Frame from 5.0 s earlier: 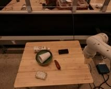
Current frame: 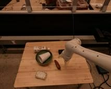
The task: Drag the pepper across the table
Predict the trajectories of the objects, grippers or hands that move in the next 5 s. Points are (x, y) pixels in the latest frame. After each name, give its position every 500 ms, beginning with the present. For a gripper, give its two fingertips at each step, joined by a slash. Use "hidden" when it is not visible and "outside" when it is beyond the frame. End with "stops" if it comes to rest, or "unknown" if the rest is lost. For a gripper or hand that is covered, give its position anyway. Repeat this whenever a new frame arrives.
robot gripper: (58, 57)/(65, 65) (57, 59)/(65, 65) (56, 60)/(64, 64) (55, 61)/(63, 64) (54, 63)/(62, 64) (52, 64)/(62, 64) (53, 65)/(61, 64) (53, 65)/(61, 64) (54, 65)/(61, 64) (54, 65)/(60, 64) (55, 66)/(60, 65)

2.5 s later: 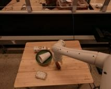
robot gripper: (52, 64)/(62, 64) (53, 65)/(61, 64) (53, 65)/(61, 64) (54, 65)/(61, 64) (54, 65)/(60, 64) (55, 66)/(60, 65) (55, 66)/(60, 65) (55, 66)/(60, 65) stops

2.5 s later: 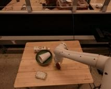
dark red pepper: (58, 65) (58, 65) (58, 65) (58, 65) (58, 66) (58, 66) (58, 66) (58, 66) stops
robot gripper: (55, 66)/(60, 65) (55, 66)/(60, 65) (55, 66)/(60, 65) (55, 66)/(60, 65) (55, 67)/(60, 66) (55, 67)/(60, 66) (56, 67)/(60, 66) (56, 67)/(60, 66) stops

